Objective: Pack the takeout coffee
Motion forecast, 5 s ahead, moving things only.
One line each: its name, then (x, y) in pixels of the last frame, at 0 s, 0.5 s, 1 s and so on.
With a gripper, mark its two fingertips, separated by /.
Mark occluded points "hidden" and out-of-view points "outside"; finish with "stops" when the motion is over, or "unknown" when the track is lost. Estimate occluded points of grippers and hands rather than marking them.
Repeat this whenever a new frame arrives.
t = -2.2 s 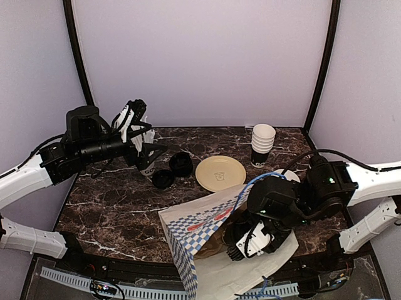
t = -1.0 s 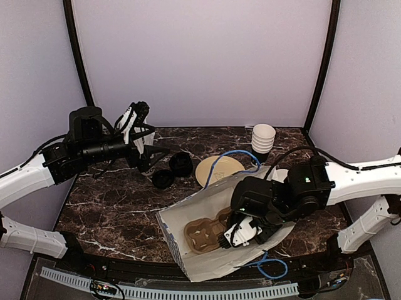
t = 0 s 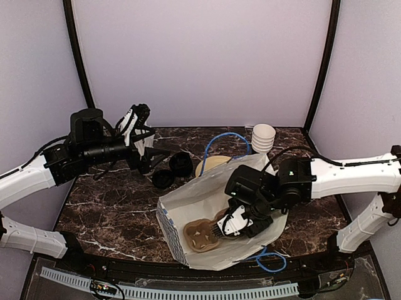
checkered paper bag with blue handles: (222, 214) (208, 201) (208, 199) (208, 197) (206, 193) stops
brown cardboard cup carrier: (214, 229) (212, 226) (212, 222) (212, 219) (209, 216) stops
black lidded coffee cup: (241, 221) (235, 217) (229, 212) (228, 211) (225, 206) stops
robot's left gripper: (155, 132)/(169, 153) (155, 131)/(169, 153) (155, 133)/(169, 154) (151, 126)/(168, 145) (145, 122)/(162, 141) (141, 120)/(157, 139) (150, 124)/(164, 142) (168, 138)/(177, 152) (183, 146)/(184, 148) (185, 151)/(185, 152) (185, 152)/(185, 152)
robot's right gripper: (244, 230)/(233, 210) (238, 226)/(226, 208) (232, 218)/(225, 199) (232, 217)/(225, 198) (228, 214)/(218, 191) (217, 199)/(210, 174) (214, 190)/(207, 163) (217, 179)/(209, 148) (242, 152)/(238, 117) (302, 149)/(314, 133) (311, 159)/(326, 148)

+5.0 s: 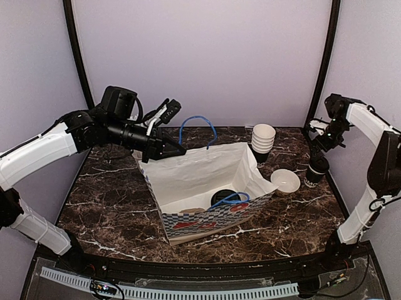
checkered paper bag with blue handles: (208, 193) (208, 193) (208, 193) (211, 199) (219, 225) (217, 232) (217, 215) (214, 193) (213, 188) stops
brown cardboard cup carrier: (209, 215) (209, 215) (209, 215) (210, 217) (217, 226) (217, 227) (218, 225) hidden hidden hidden hidden
black lidded coffee cup: (224, 204) (224, 204) (224, 204) (226, 208) (236, 224) (236, 228) (234, 217) (229, 204) hidden hidden hidden
black lidded coffee cup: (316, 171) (317, 171) (318, 171) (318, 172) (319, 170) (319, 171) (317, 163) (312, 141) (293, 107) (271, 106) (198, 202)
robot's left gripper: (185, 152)/(185, 152) (185, 152)/(185, 152) (185, 152)/(185, 152) (192, 161)/(192, 162) (201, 204)/(201, 205) (203, 206)/(203, 207) (204, 173)/(204, 174) (201, 151)/(204, 157) (186, 116)/(198, 135) (151, 99)/(172, 115) (127, 94)/(152, 105)
robot's right gripper: (311, 158)/(326, 148) (311, 162)/(325, 154) (314, 164)/(326, 158) (316, 163)/(327, 157) (317, 163)/(328, 157) (318, 163)/(329, 157) (317, 161)/(328, 155) (314, 136)/(324, 127) (313, 103)/(316, 87) (304, 107)/(291, 84) (221, 218)/(197, 185)

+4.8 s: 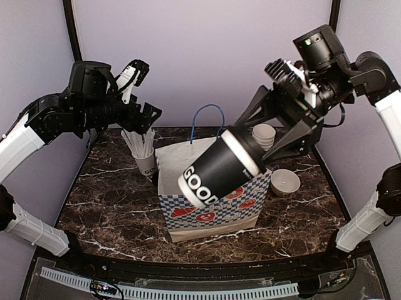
black lidded coffee cup: (222, 167) (160, 254) (154, 242) (152, 238) stops
robot's left gripper: (136, 99)/(160, 112) (104, 97)/(129, 105) (100, 113)/(122, 123) (108, 121)/(128, 133) (111, 171)/(129, 181) (142, 211)/(155, 235) (147, 209)/(160, 234) (133, 194)/(149, 217) (131, 189)/(149, 211) (130, 170)/(152, 191) (131, 162)/(153, 182)
robot's right gripper: (260, 161)/(236, 130) (167, 264)/(153, 239) (161, 254)/(150, 230) (156, 246)/(142, 214) (172, 200)/(151, 149) (235, 129)/(236, 99) (246, 131)/(248, 102) (232, 142)/(232, 119) (218, 144)/(217, 134) (219, 144)/(219, 144) (234, 138)/(234, 138)

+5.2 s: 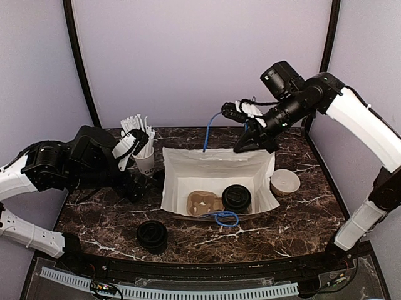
checkered paper bag with blue handles: (219, 184) (217, 217) (217, 217) (218, 216) (220, 215) (224, 214) (227, 212) (227, 212) (228, 210) (226, 208) (225, 204)
black lidded coffee cup: (236, 199) (236, 211) (235, 210) (235, 208) (234, 207) (236, 207) (239, 206) (239, 206) stops
black lidded coffee cup: (152, 238) (152, 238) (152, 238) (152, 238) (153, 238) (154, 238) (155, 238) (155, 237) (156, 233) (146, 195) (151, 151)
robot's left gripper: (133, 163)/(156, 183) (126, 160)/(149, 178) (128, 174)/(145, 191) (131, 200)/(143, 217) (140, 221)/(151, 241) (143, 222)/(154, 244) (146, 224)/(157, 246) (146, 223)/(157, 244) (147, 219)/(158, 239) (128, 186)/(142, 207) (116, 126)/(126, 145)
robot's right gripper: (235, 151)/(235, 150) (235, 186)/(235, 186) (235, 189)/(235, 188) (236, 183)/(236, 183) (238, 179)/(237, 179) (239, 177)/(239, 177) (244, 172)/(243, 172) (244, 173)/(244, 172) (244, 173)/(244, 172) (241, 173)/(241, 173) (238, 175)/(238, 174)

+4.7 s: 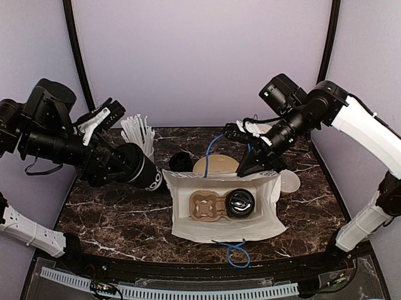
checkered paper bag with blue handles: (226, 206) (224, 203) (224, 211) (223, 220) (224, 224) (227, 224) (225, 225) (219, 225) (215, 223) (217, 211) (217, 191)
black lidded coffee cup: (239, 204) (239, 202) (240, 206) (241, 210) (241, 212) (240, 214) (238, 216) (234, 216) (232, 217) (232, 211) (231, 200)
black lidded coffee cup: (139, 167) (163, 137) hidden hidden hidden hidden hidden hidden hidden hidden (200, 196)
robot's left gripper: (116, 153)/(130, 172) (138, 119)/(145, 143) (189, 159)/(192, 192) (214, 195)/(214, 231) (207, 201)/(204, 233) (210, 207)/(205, 237) (205, 208)/(200, 236) (204, 207)/(199, 234) (204, 207)/(197, 233) (200, 201)/(196, 227) (200, 188)/(202, 213)
robot's right gripper: (239, 174)/(239, 174) (238, 175)/(238, 174) (237, 175)/(237, 174) (240, 183)/(240, 182) (243, 188)/(242, 188) (242, 190)/(242, 190) (240, 193)/(240, 193) (239, 195)/(239, 195) (240, 197)/(237, 194) (254, 162)/(245, 149) (268, 148)/(262, 139)

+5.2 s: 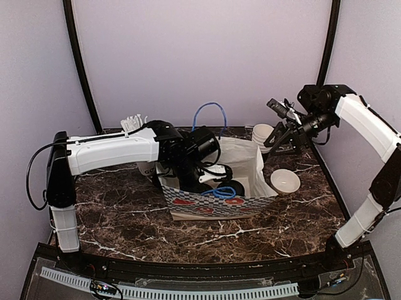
black lidded coffee cup: (231, 194) (231, 194) (231, 194) hidden (236, 202) stops
black lidded coffee cup: (200, 196) (200, 196) (200, 196) hidden (204, 204) (205, 206) (204, 205) stops
robot's left gripper: (197, 184)/(202, 205) (197, 183)/(203, 202) (198, 184)/(203, 203) (198, 191)/(204, 206) (202, 194)/(207, 214) (202, 193)/(208, 214) (204, 186)/(210, 212) (208, 165)/(216, 193) (209, 116)/(222, 145) (193, 110)/(209, 136) (209, 134)/(209, 135)
robot's right gripper: (271, 153)/(266, 145) (273, 156)/(268, 149) (268, 155)/(266, 154) (269, 156)/(268, 155) (269, 156)/(268, 155) (270, 156)/(268, 156) (270, 155)/(268, 155) (270, 155)/(268, 155) (270, 154)/(268, 153) (272, 152)/(270, 151) (273, 153)/(271, 151)

